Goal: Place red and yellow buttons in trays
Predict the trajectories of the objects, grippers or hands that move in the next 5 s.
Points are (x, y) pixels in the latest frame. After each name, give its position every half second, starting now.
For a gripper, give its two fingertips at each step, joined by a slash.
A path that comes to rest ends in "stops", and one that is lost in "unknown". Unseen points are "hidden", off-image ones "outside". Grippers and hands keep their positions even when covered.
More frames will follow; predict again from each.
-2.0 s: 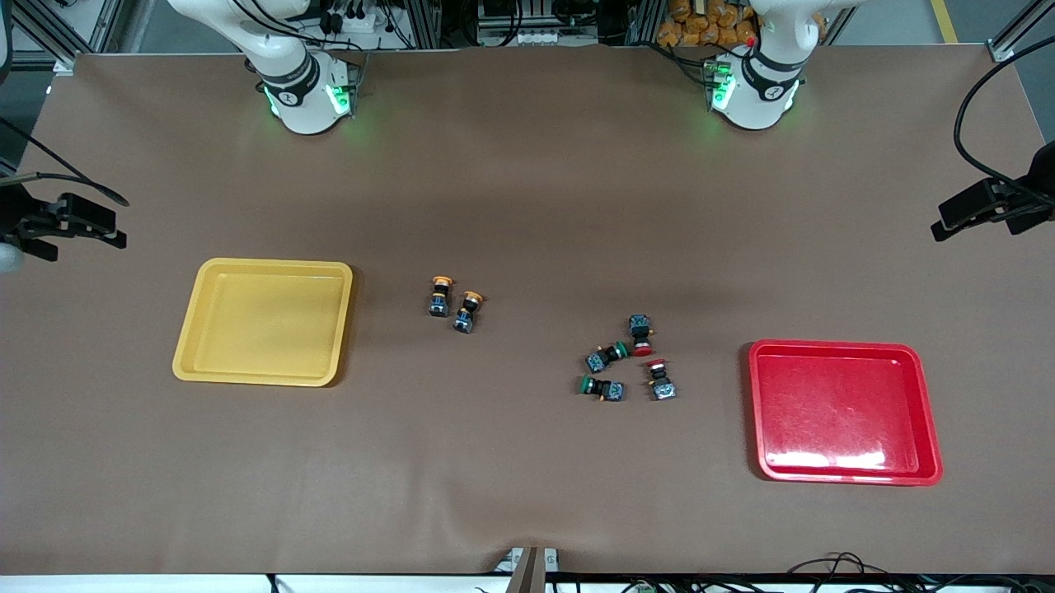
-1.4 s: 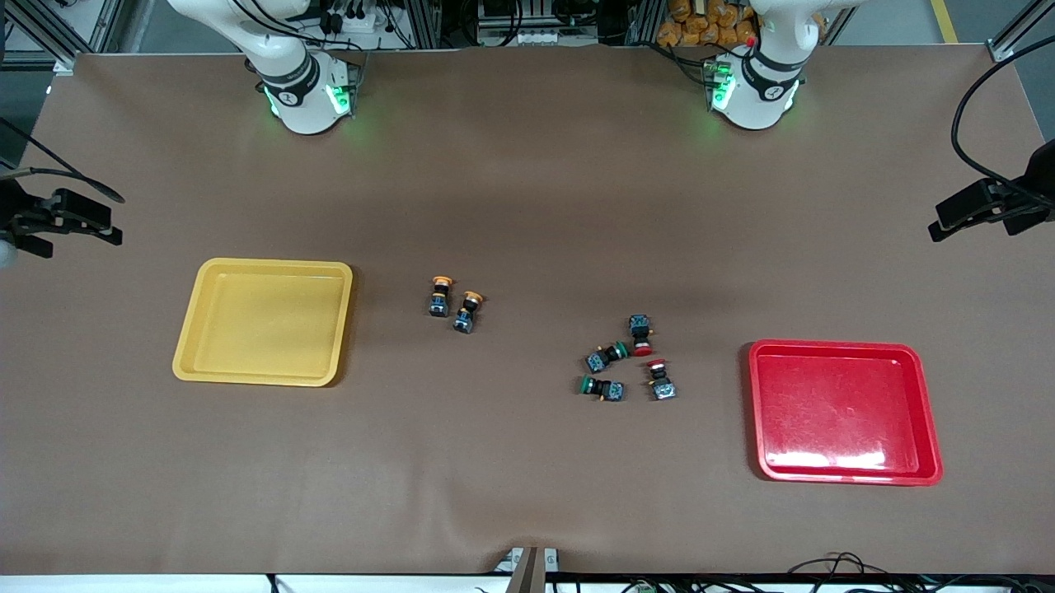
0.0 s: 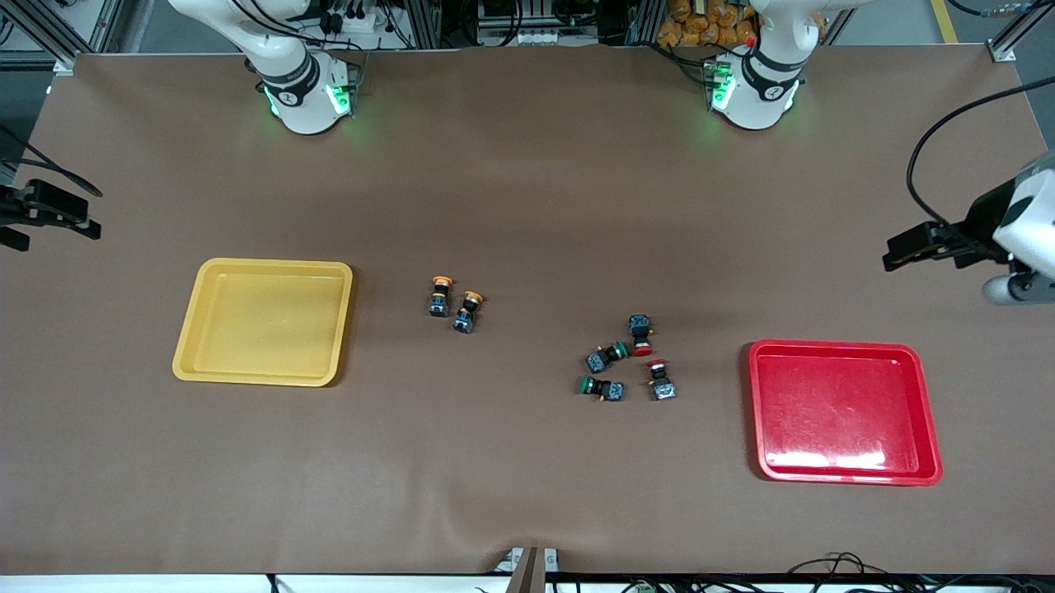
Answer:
red-capped push button: (659, 381) (659, 381) (659, 381) (659, 381) (659, 381) (659, 381) (659, 381) (674, 383) (693, 387) (743, 392) hidden
robot's left gripper: (888, 266)/(953, 263) (801, 277)/(859, 278) (779, 329)/(835, 328) (764, 344)/(817, 342) (733, 357)/(780, 350) (677, 370)/(720, 360) (640, 379)/(681, 367) (645, 394)/(683, 382) (662, 402)/(680, 398) (753, 409)/(775, 408) (819, 408)/(842, 411)
robot's right gripper: (31, 244)/(97, 233) (21, 243)/(88, 232) (14, 243)/(81, 231) (16, 251)/(83, 238) (33, 254)/(101, 239) (139, 266)/(201, 251) (268, 270)/(327, 258) (373, 299)/(426, 295) (426, 318)/(472, 314) (437, 316)/(480, 315) (446, 312)/(488, 313)

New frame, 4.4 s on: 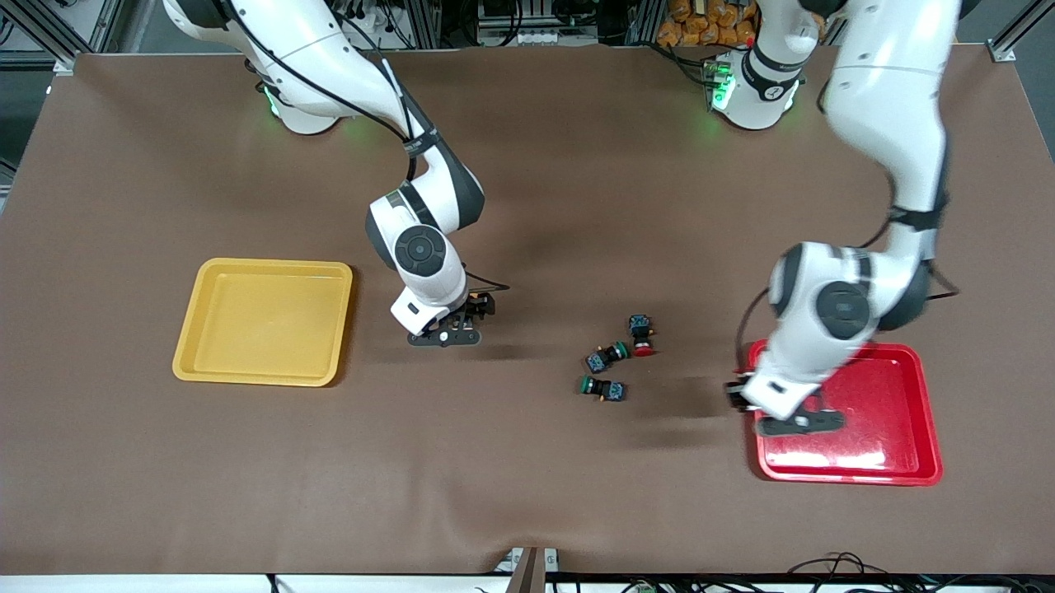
yellow-capped push button: (468, 311) hidden hidden hidden hidden hidden (358, 247) (295, 269) (261, 305) (268, 322) (280, 320)
red-capped push button: (743, 392) hidden hidden hidden hidden (855, 399) stops
robot's left gripper: (741, 409)/(762, 407) (816, 409)/(839, 411) (859, 410)/(881, 416) (843, 412)/(864, 418) (823, 412)/(872, 423) (742, 393)/(793, 396) (656, 366)/(702, 356) (618, 345)/(660, 336) (610, 324)/(651, 316) (620, 325)/(657, 321) (625, 331)/(648, 328)
robot's right gripper: (436, 317)/(479, 315) (445, 313)/(487, 314) (456, 315)/(489, 317) (459, 319)/(485, 321) (471, 319)/(486, 320) (474, 310)/(491, 312) (394, 265)/(414, 266) (292, 275)/(311, 274) (258, 310)/(275, 309) (264, 328)/(279, 327) (260, 322)/(291, 320)

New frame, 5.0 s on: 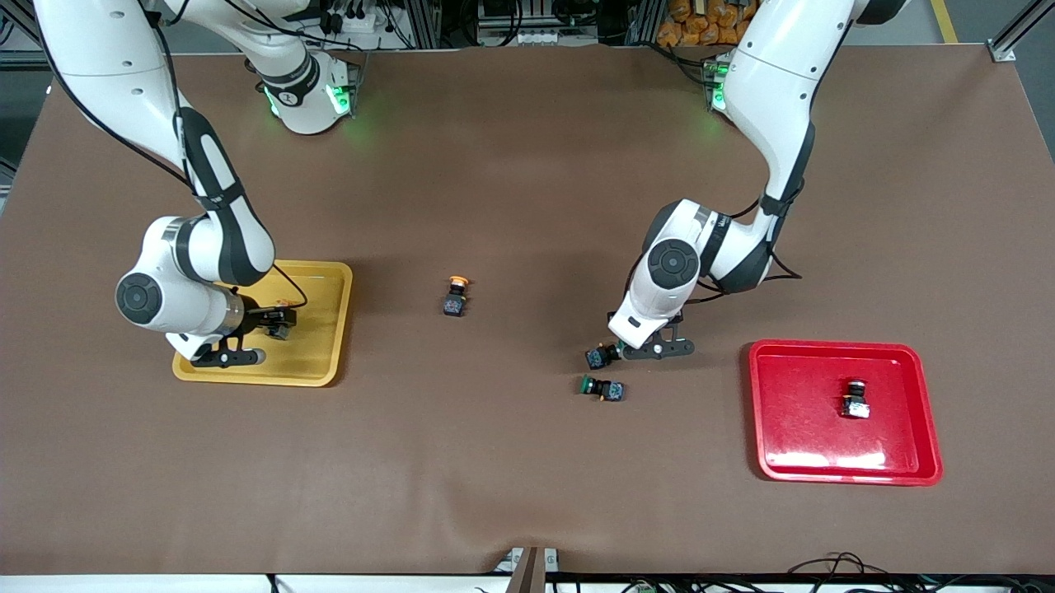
yellow-capped push button: (455, 296) (455, 296) (455, 296) (455, 296) (455, 296) (457, 296) (434, 294) (340, 289) (244, 292) (219, 317) (234, 326)
red-capped push button: hidden hidden hidden (851, 375) (824, 411) (812, 416) stops
robot's left gripper: (624, 331)/(649, 328) (643, 342)/(663, 340) (746, 342)/(769, 340) (843, 370)/(866, 370) (810, 408)/(831, 410) (800, 409)/(827, 411) (798, 411)/(845, 414) (851, 388)/(908, 391) (890, 313)/(956, 317) (845, 293)/(910, 300) (862, 284)/(929, 290)
robot's right gripper: (261, 322)/(291, 320) (260, 304)/(306, 297) (407, 257)/(460, 253) (442, 295)/(488, 292) (434, 314)/(475, 310) (435, 312)/(470, 309) (450, 303)/(469, 302) (379, 294)/(401, 293) (237, 305)/(257, 302) (212, 331)/(230, 327) (208, 338)/(241, 331)

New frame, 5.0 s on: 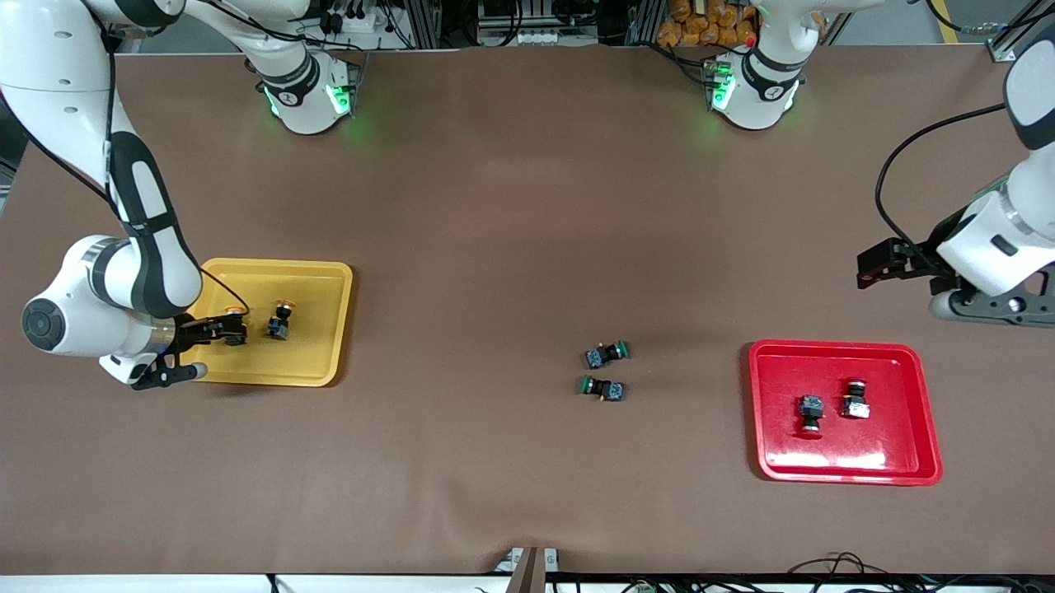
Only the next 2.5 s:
robot's left gripper: (861, 284)/(928, 289) (897, 290)/(971, 295) (884, 257)/(957, 261) (882, 217)/(949, 207) (874, 221)/(941, 209) (881, 218)/(949, 208)
robot's right gripper: (209, 338)/(241, 331) (199, 339)/(241, 324) (189, 329)/(240, 307) (165, 290)/(223, 268) (59, 252)/(125, 234) (41, 246)/(108, 229)

